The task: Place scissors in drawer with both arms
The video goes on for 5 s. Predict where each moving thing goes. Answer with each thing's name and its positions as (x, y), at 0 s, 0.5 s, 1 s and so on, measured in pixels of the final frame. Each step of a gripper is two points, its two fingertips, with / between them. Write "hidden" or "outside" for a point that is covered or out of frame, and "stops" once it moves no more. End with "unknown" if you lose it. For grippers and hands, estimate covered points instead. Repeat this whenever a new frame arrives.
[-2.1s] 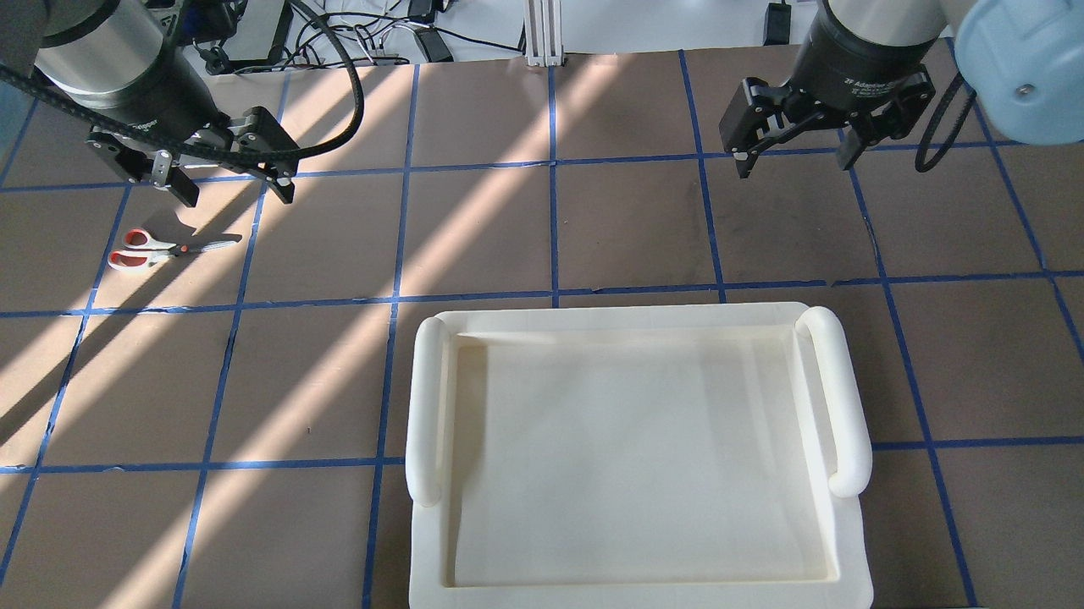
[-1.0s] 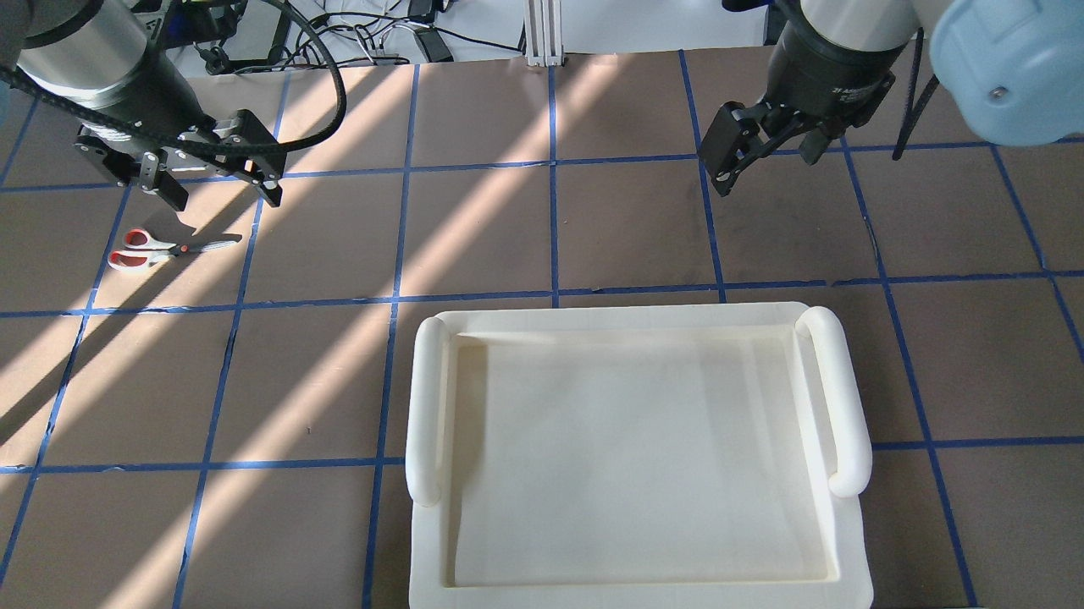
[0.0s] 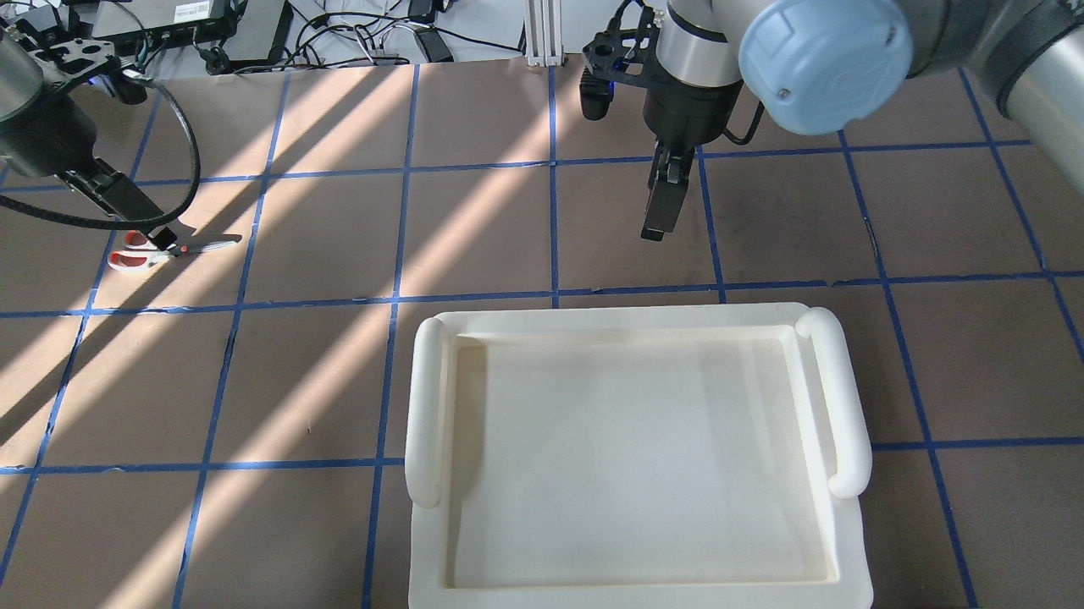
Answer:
wooden drawer with white handle: hidden hidden hidden hidden hidden hidden hidden (603, 360) (601, 325) (601, 306) (600, 296)
robot's left gripper: (121, 212)/(170, 243) (117, 211)/(139, 255) (109, 199)/(113, 252) (121, 207)/(118, 259) (155, 213)/(149, 263) (168, 215)/(162, 264) (174, 216)/(168, 264) (179, 222)/(172, 269) (180, 227)/(174, 271) (177, 236)/(172, 270) (175, 242)/(172, 259)
robot's right gripper: (651, 236)/(662, 177) (607, 290)/(602, 237) (610, 314)/(595, 267) (601, 325)/(590, 279) (595, 339)/(584, 294) (595, 340)/(585, 302) (598, 328)/(589, 297) (591, 292)/(583, 263) (594, 254)/(587, 227) (594, 237)/(587, 211) (589, 224)/(581, 200)

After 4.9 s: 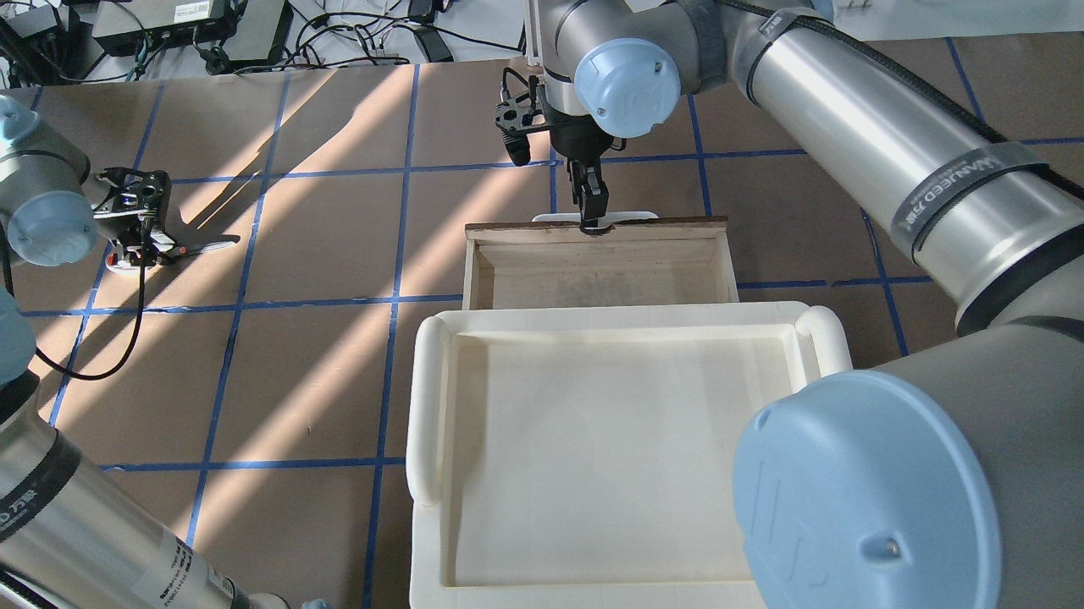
red-handled scissors: (166, 249) (170, 238) (190, 216) (241, 194) (333, 189) (430, 211) (499, 251) (528, 273) (540, 286) (551, 300) (554, 303)
robot's left gripper: (175, 244)/(172, 261) (183, 233)/(180, 250) (197, 208)/(195, 226) (259, 184)/(259, 203) (347, 181)/(349, 201) (439, 202)/(444, 222) (507, 238)/(515, 259) (548, 274)/(555, 295) (557, 284)/(561, 305) (556, 294)/(561, 316) (547, 270)/(564, 326)
robot's right gripper: (589, 225)/(582, 202) (589, 216)/(579, 182) (607, 168)/(600, 111) (652, 163)/(664, 100) (707, 198)/(752, 133) (705, 211)/(790, 179) (703, 201)/(801, 192) (701, 193)/(801, 189) stops

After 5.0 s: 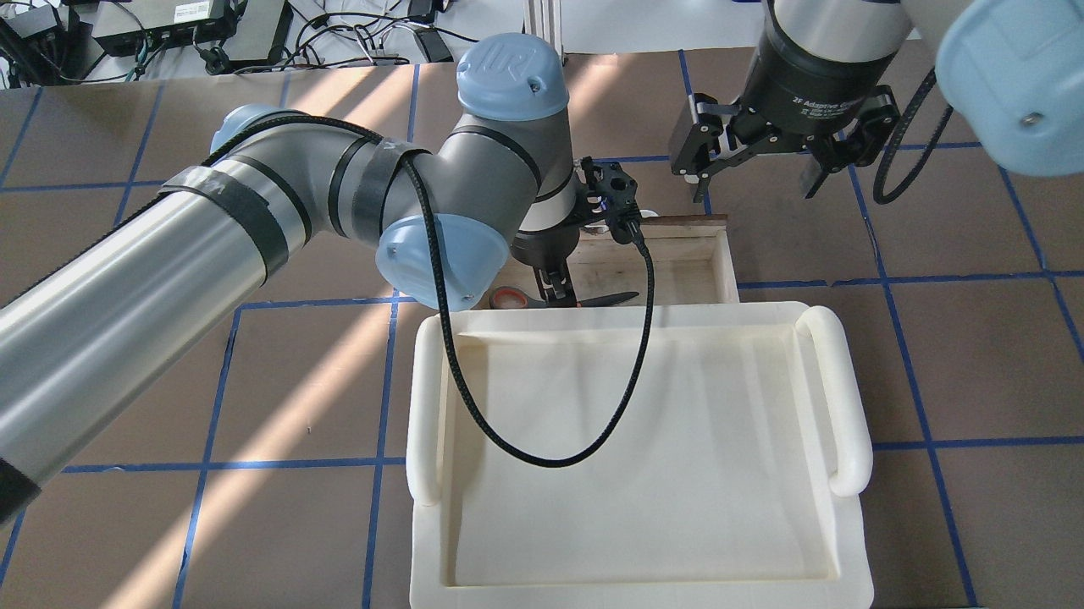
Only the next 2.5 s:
robot's left gripper: (547, 268)/(566, 325) (539, 250)/(582, 303) (443, 217)/(502, 256) (335, 196)/(411, 214) (231, 179)/(315, 187) (199, 191)/(286, 194)

